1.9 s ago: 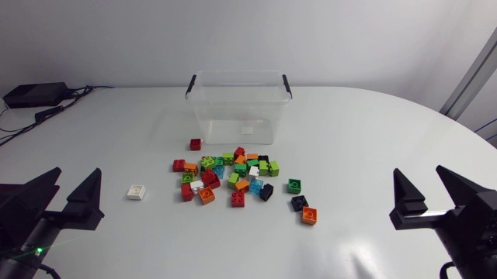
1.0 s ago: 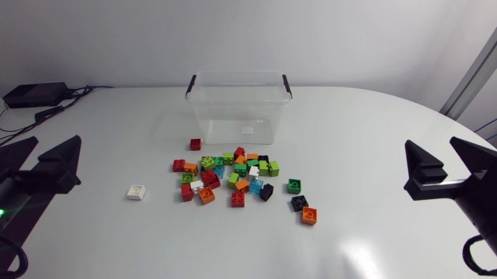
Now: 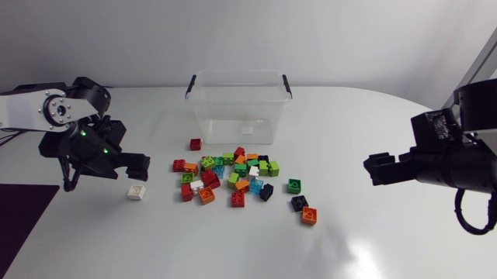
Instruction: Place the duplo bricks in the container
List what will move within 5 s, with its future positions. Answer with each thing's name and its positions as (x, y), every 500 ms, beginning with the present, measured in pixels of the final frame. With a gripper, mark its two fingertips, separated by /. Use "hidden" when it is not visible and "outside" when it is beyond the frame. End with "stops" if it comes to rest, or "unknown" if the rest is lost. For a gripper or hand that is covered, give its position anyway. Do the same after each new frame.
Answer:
white duplo brick: (136, 192) (136, 192) (135, 192) (137, 184) (145, 165) (154, 146) (168, 118) (188, 90) (202, 80) (216, 103) (226, 121)
orange duplo brick: (309, 215) (309, 215) (309, 215) (309, 215) (309, 215) (309, 215) (308, 212) (315, 205) (305, 166) (289, 124) (274, 94)
robot's left gripper: (118, 180)/(149, 183) (121, 190)/(149, 192) (127, 191)/(143, 192) (131, 193)/(141, 193) (137, 183)/(148, 184) (150, 146)/(160, 148) (164, 118)/(175, 119) (185, 89)/(195, 90) (200, 81)/(209, 82) (202, 74)/(223, 76) (165, 74)/(194, 82)
robot's right gripper: (359, 170)/(397, 164) (343, 184)/(377, 176) (336, 191)/(367, 183) (333, 195)/(364, 186) (318, 229)/(335, 203) (312, 237)/(321, 207) (308, 226)/(313, 208) (315, 219)/(318, 208) (304, 183)/(308, 172) (285, 135)/(292, 127) (268, 105)/(276, 98)

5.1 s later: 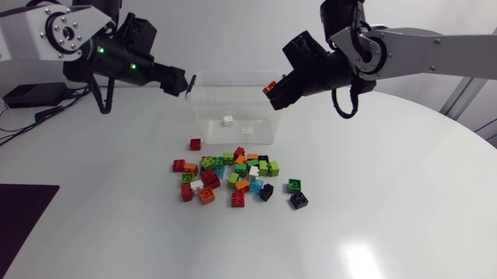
orange duplo brick: (271, 89) (262, 78) (256, 65) (259, 123) stops
robot's left gripper: (161, 82)/(190, 92) (161, 126)/(185, 141) (163, 151)/(184, 170) (169, 167)/(180, 195) (173, 181)/(175, 211) (182, 194)/(182, 222) (186, 192)/(185, 219) (190, 186)/(193, 206) (188, 195)/(192, 209) (184, 198)/(187, 206) (184, 197)/(186, 203)
robot's right gripper: (266, 101)/(274, 94) (258, 87)/(266, 82) (251, 75)/(260, 70) (245, 64)/(270, 50) (269, 97)/(295, 79) (290, 144)/(313, 124) (290, 164)/(312, 143) (289, 166)/(311, 144) (284, 173)/(306, 149) (286, 183)/(306, 158) (290, 199)/(311, 175)

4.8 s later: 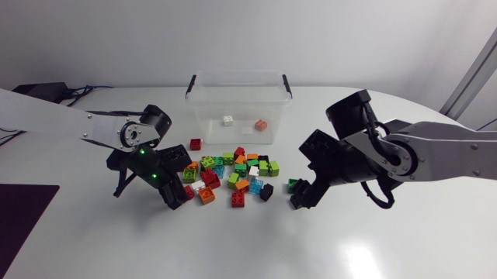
red duplo brick: (186, 193) (188, 167) (189, 142) (190, 116) (205, 93) (217, 84) (220, 122) (217, 129) stops
black duplo brick: (298, 201) (298, 201) (298, 202) (298, 202) (301, 177) (300, 148) (280, 107) (267, 90) (261, 75) (248, 95) (227, 133)
robot's left gripper: (184, 197)/(187, 203) (181, 194)/(184, 200) (183, 165)/(187, 171) (188, 123)/(193, 128) (204, 91)/(210, 95) (214, 80)/(222, 84) (201, 77)/(223, 88) (173, 97)/(197, 118) (173, 138)/(192, 163) (181, 150)/(198, 177) (183, 162)/(195, 189)
robot's right gripper: (290, 196)/(310, 172) (291, 203)/(313, 183) (291, 212)/(311, 198) (292, 209)/(304, 201) (301, 194)/(311, 188) (290, 155)/(301, 149) (269, 112)/(280, 107) (255, 97)/(266, 93) (249, 80)/(260, 76) (246, 69)/(257, 65) (247, 66)/(271, 58)

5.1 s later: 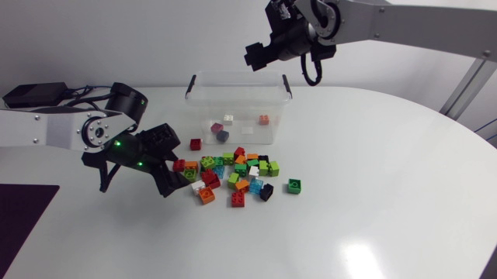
red duplo brick: (179, 165) hidden (179, 165) (179, 165) (179, 165) (179, 165) (179, 165) (180, 152) (181, 135) (186, 115) (195, 95)
robot's left gripper: (177, 163)/(189, 189) (170, 155)/(188, 171) (161, 149)/(186, 156) (169, 158)/(193, 163) (161, 158)/(185, 162) (167, 163)/(189, 166) (173, 168)/(186, 170) (177, 162)/(186, 164) (177, 131)/(186, 134) (178, 119)/(188, 123) (192, 99)/(202, 102)
robot's right gripper: (249, 66)/(275, 57) (262, 98)/(290, 85) (277, 120)/(305, 105) (292, 133)/(321, 118) (297, 140)/(326, 125) (302, 142)/(331, 128) (302, 160)/(330, 142) (295, 197)/(312, 173) (295, 199)/(303, 174) (293, 200)/(297, 178) (295, 201)/(297, 191)

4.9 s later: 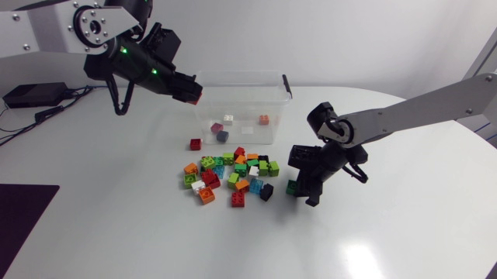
red duplo brick: (193, 97) (203, 87) (212, 95) (215, 115) (215, 123) stops
green duplo brick: (293, 188) (289, 170) (281, 151) (269, 110) (260, 84) (255, 79) (255, 103) (256, 127) stops
robot's left gripper: (188, 99)/(198, 103) (200, 88)/(209, 91) (205, 79)/(217, 83) (167, 78)/(193, 83) (143, 111)/(168, 114) (153, 124)/(177, 129) (166, 135)/(188, 141) (171, 133)/(188, 145) (180, 134)/(189, 152) (186, 136)/(190, 154) (192, 137)/(195, 155)
robot's right gripper: (295, 201)/(297, 190) (293, 185)/(295, 175) (280, 168)/(284, 158) (267, 123)/(274, 114) (255, 97)/(263, 91) (251, 92)/(260, 86) (254, 86)/(263, 81) (250, 92)/(272, 80) (254, 110)/(277, 93) (263, 125)/(286, 105) (270, 150)/(292, 128)

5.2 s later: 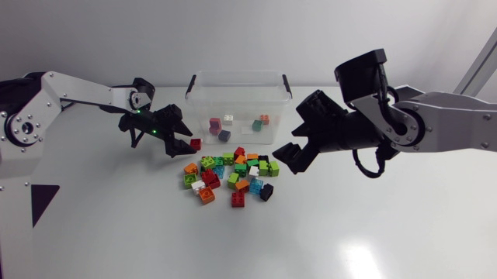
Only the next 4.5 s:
red duplo brick: (196, 144) (196, 145) (196, 148) (193, 144) (188, 123) (197, 98) (206, 78) (215, 75) (219, 71) (218, 118)
lime green duplo brick: (274, 168) (274, 168) (274, 168) (274, 168) hidden (274, 168) (274, 169) (277, 169) (284, 152) hidden
robot's left gripper: (193, 137)/(197, 155) (195, 140)/(197, 155) (198, 146)/(199, 155) (193, 152)/(194, 158) (186, 126)/(189, 133) (195, 100)/(200, 108) (204, 82)/(211, 89) (213, 81)/(221, 87) (215, 76)/(223, 81) (203, 75)/(225, 87)
robot's right gripper: (271, 161)/(293, 139) (275, 170)/(295, 146) (276, 175)/(297, 151) (275, 175)/(296, 157) (270, 176)/(292, 164) (268, 177)/(288, 168) (268, 174)/(284, 167) (272, 175)/(281, 171) (278, 160)/(286, 157) (281, 134)/(290, 131)

